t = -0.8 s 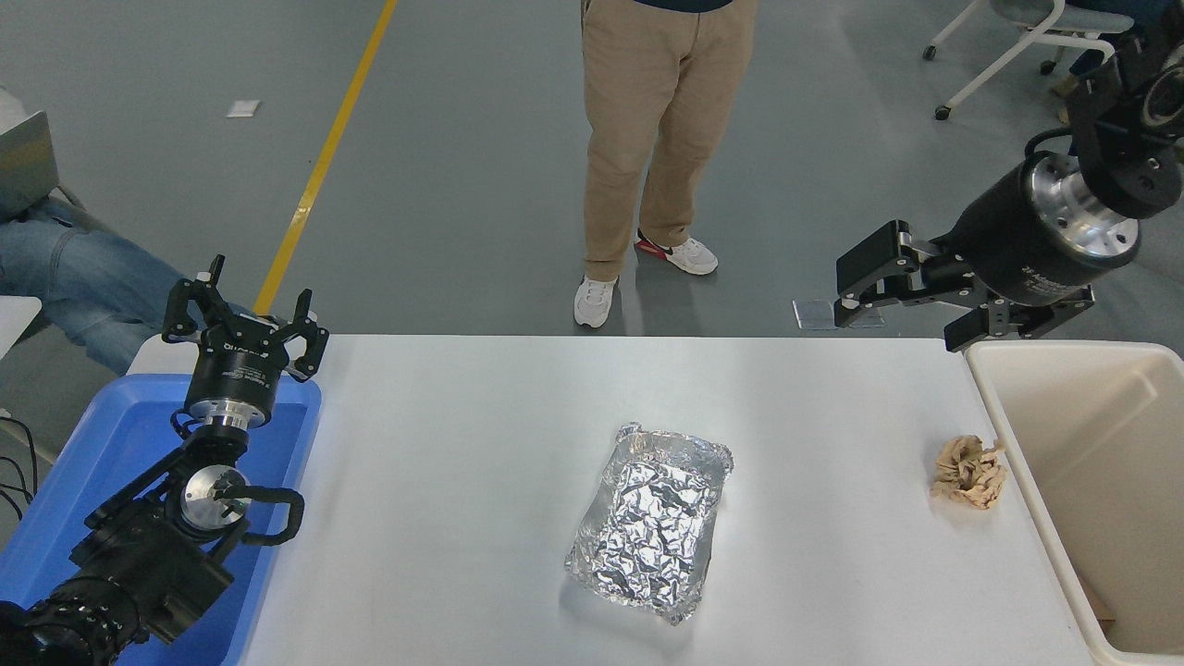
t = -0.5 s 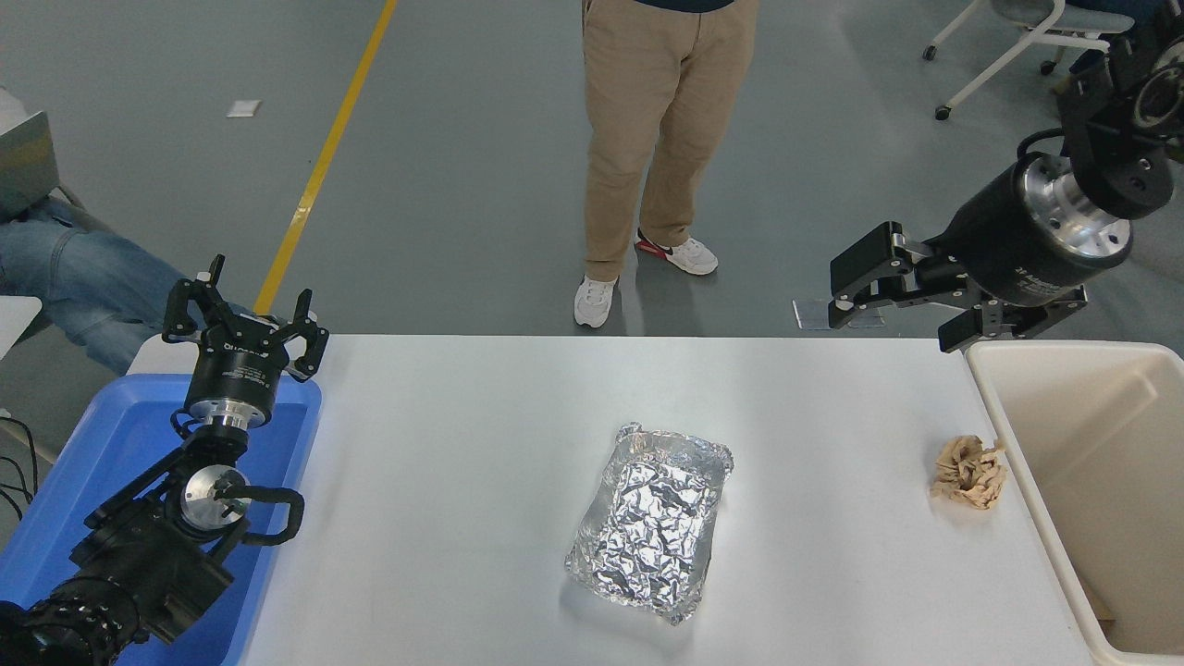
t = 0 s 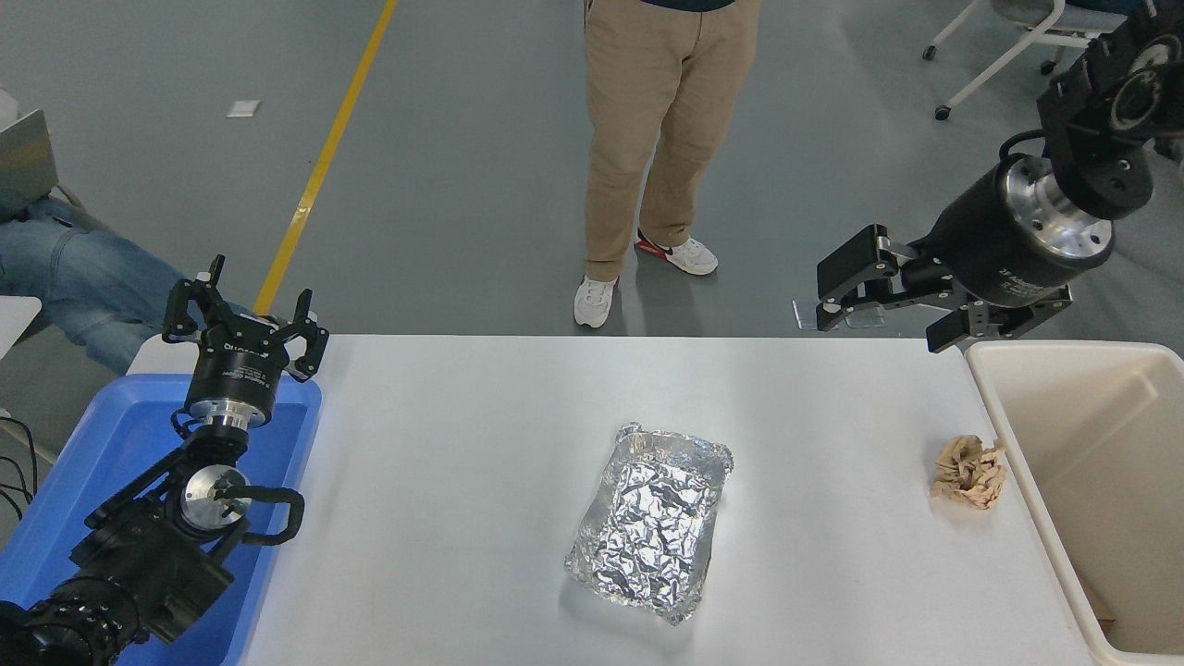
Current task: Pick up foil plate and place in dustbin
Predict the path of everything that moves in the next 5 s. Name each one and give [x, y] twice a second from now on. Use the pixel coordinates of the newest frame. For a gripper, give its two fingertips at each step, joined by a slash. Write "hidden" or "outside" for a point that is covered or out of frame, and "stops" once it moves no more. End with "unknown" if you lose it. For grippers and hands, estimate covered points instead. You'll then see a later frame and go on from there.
crumpled aluminium foil tray: [649, 522] [649, 522] [649, 522] [649, 522] [649, 522] [649, 522] [649, 522] [649, 522] [649, 522] [659, 524] [687, 462]
robot's right gripper: [829, 318]/[931, 338] [812, 321]/[913, 339] [807, 320]/[907, 337] [807, 329]/[905, 348] [763, 367]/[850, 393] [713, 434]/[788, 464] [674, 479]/[742, 514] [663, 505]/[726, 535] [684, 520]/[724, 535] [715, 535]/[715, 535] [732, 476]/[732, 476]

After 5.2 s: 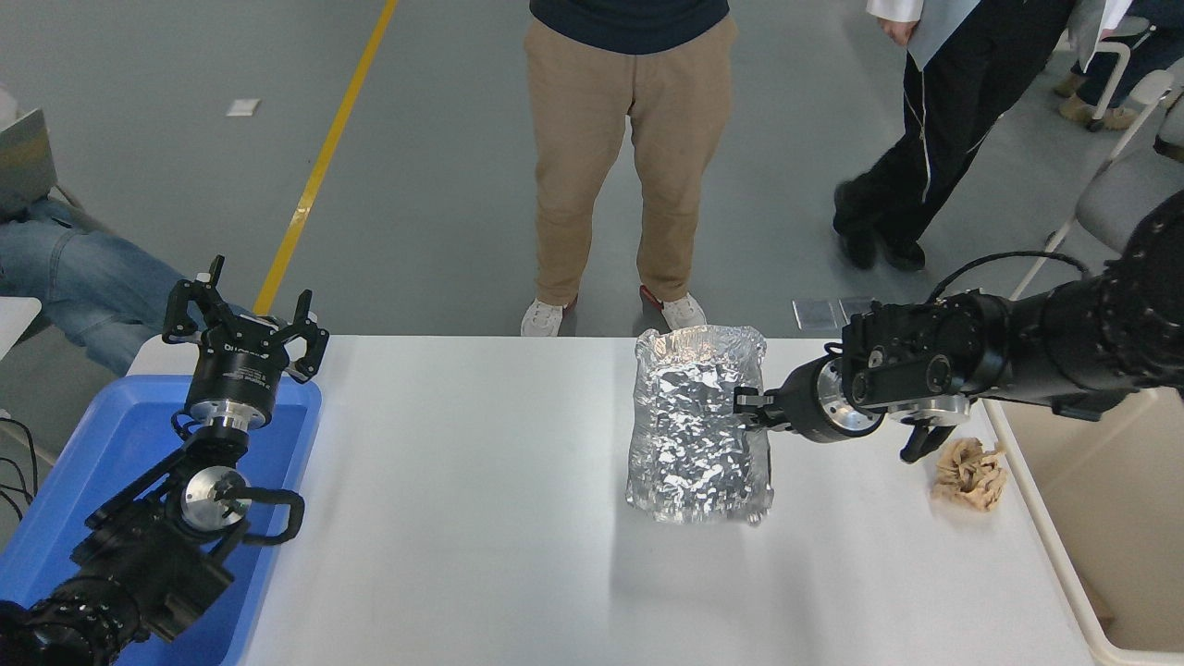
crumpled aluminium foil tray: [699, 426] [767, 265] [811, 183] [896, 162] [1083, 227] [1167, 366] [1172, 473] [1097, 566] [1077, 585] stops
robot's right gripper: [754, 423]/[754, 423] [832, 264]/[832, 264] [880, 176]/[880, 176] [1005, 173]/[1005, 173] outside outside outside outside outside [1038, 233]/[1103, 280] [874, 212]/[948, 243]

